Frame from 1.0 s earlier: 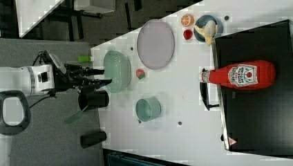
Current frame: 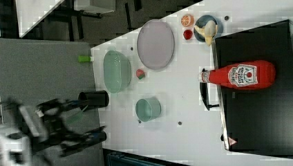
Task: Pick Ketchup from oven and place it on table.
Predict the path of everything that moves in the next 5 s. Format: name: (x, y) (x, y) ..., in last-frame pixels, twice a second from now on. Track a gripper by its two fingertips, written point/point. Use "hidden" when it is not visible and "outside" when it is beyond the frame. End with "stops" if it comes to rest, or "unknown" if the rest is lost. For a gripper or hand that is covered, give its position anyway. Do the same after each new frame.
red plush ketchup bottle: (241, 75) (241, 75) (242, 76) (243, 77) (243, 79) (240, 75) (202, 70) (138, 64) (105, 65) (139, 80) (162, 90)
black two-finger gripper: (89, 100)/(106, 127) (166, 84)/(178, 114) (198, 78)/(207, 106) (214, 75)/(219, 98) (229, 72)/(232, 91) (224, 68)/(227, 87) (190, 65)/(195, 81) (135, 62)/(143, 75) (108, 64)/(117, 75) (141, 77)/(148, 88) (159, 84)/(166, 96)

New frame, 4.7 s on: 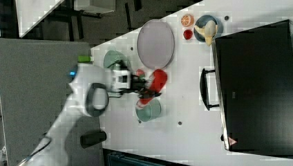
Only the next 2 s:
red plush ketchup bottle: (153, 87) (169, 92) (183, 97) (185, 98) (186, 100)
black two-finger gripper: (155, 83)/(162, 94) (162, 86)/(169, 98) (164, 88)/(173, 101) (117, 82)/(129, 98) (69, 76)/(84, 95)

